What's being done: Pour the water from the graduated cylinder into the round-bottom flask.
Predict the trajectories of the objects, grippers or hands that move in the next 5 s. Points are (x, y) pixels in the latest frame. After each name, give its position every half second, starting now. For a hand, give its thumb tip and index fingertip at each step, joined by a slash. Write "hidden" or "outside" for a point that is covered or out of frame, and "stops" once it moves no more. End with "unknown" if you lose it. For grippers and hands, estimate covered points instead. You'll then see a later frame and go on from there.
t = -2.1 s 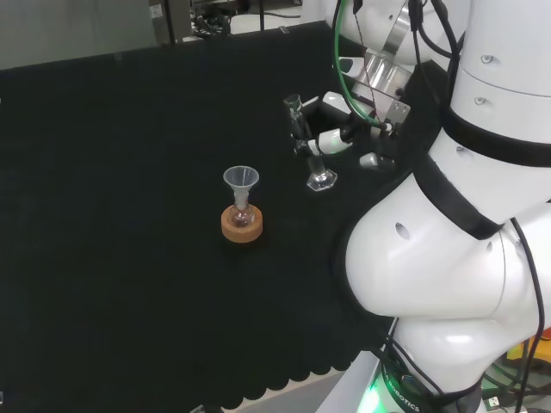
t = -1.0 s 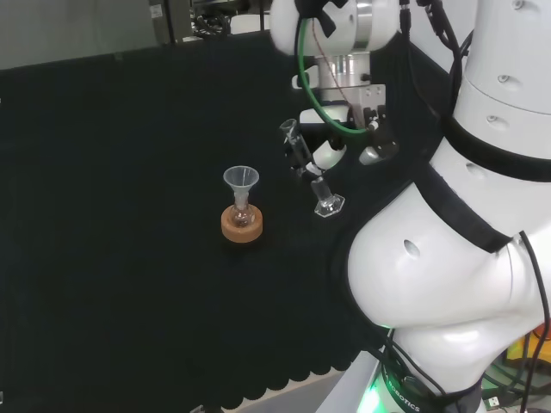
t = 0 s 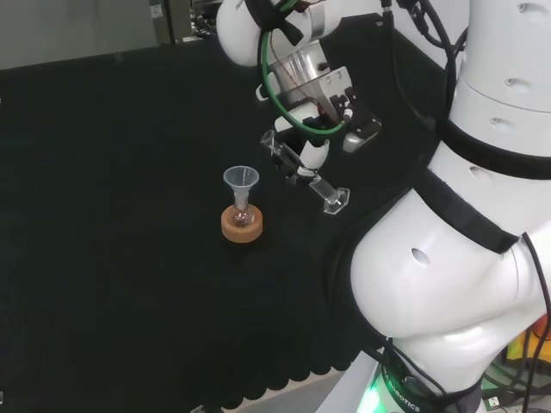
glass graduated cylinder: (304, 171) (297, 179) (290, 180) (290, 176) (295, 177) (301, 178) (304, 178) (303, 177) (303, 176) stops
white and black robot hand: (294, 181)/(280, 162) (288, 189)/(270, 172) (283, 191)/(263, 174) (283, 188)/(263, 169) (288, 189)/(267, 171) (293, 190)/(271, 173) (295, 190)/(274, 174) (295, 190)/(273, 174) (294, 189)/(272, 174) stops

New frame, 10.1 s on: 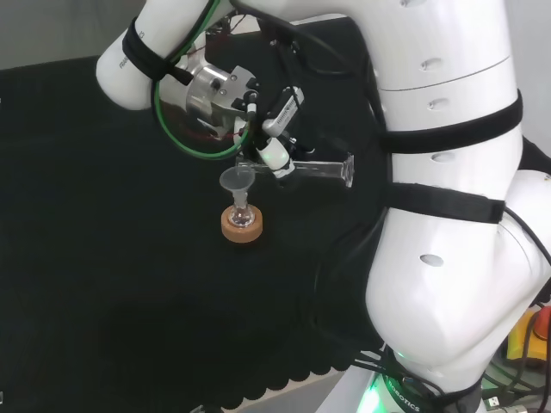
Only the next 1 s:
glass graduated cylinder: (295, 168) (303, 163) (308, 160)
white and black robot hand: (288, 183)/(264, 169) (295, 176)/(273, 160) (300, 172)/(279, 155)

